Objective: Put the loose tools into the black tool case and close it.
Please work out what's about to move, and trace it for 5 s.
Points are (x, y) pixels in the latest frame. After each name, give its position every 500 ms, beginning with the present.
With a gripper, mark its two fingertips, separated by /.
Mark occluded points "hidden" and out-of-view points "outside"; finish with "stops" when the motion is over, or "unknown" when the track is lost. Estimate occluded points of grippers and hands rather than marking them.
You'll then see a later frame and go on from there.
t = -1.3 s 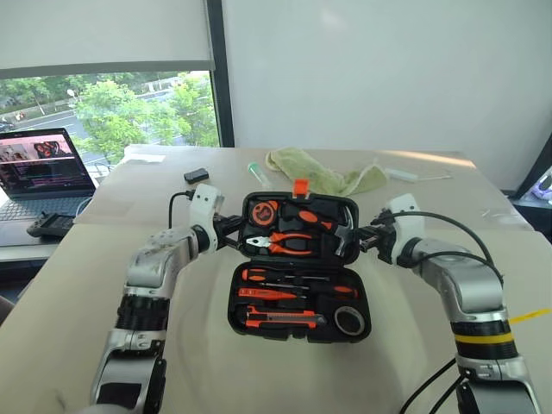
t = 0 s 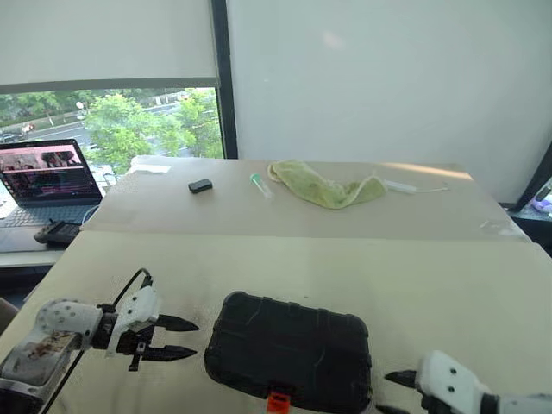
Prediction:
black tool case: (289, 351) (289, 348) (287, 346) (290, 323) (295, 288) stops
left gripper: (199, 328)/(198, 352) (212, 314)/(211, 332) (216, 323)/(216, 327) (222, 322)/(222, 326) (230, 300)/(230, 304) (260, 281)/(263, 303) (278, 272)/(282, 304) (278, 276)/(280, 309) stops
right gripper: (384, 376)/(375, 406) (382, 371)/(377, 391) (367, 359)/(367, 363) (354, 314)/(354, 318) (341, 268)/(342, 273) (343, 289)/(326, 305) (338, 308)/(310, 327) (322, 317)/(302, 329) (321, 320)/(307, 327) (324, 317)/(309, 325) (322, 312)/(305, 323)

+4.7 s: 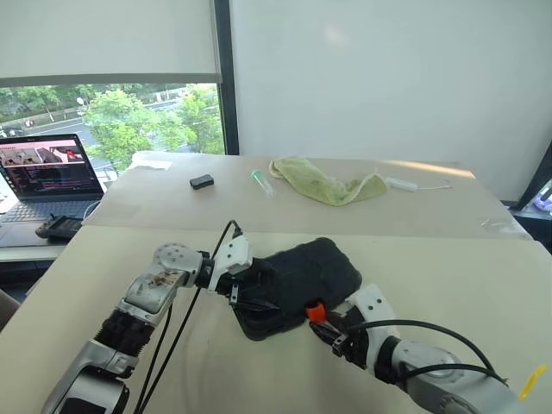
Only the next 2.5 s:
left gripper: (276, 273)/(279, 308) (276, 274)/(280, 309) (276, 275)/(280, 310) (269, 270)/(275, 304) (229, 279)/(243, 310) (186, 301)/(205, 329)
right gripper: (323, 313)/(309, 323) (323, 314)/(307, 324) (330, 320)/(320, 326) (336, 317)/(327, 322) (397, 324)/(375, 344) (449, 336)/(419, 371)

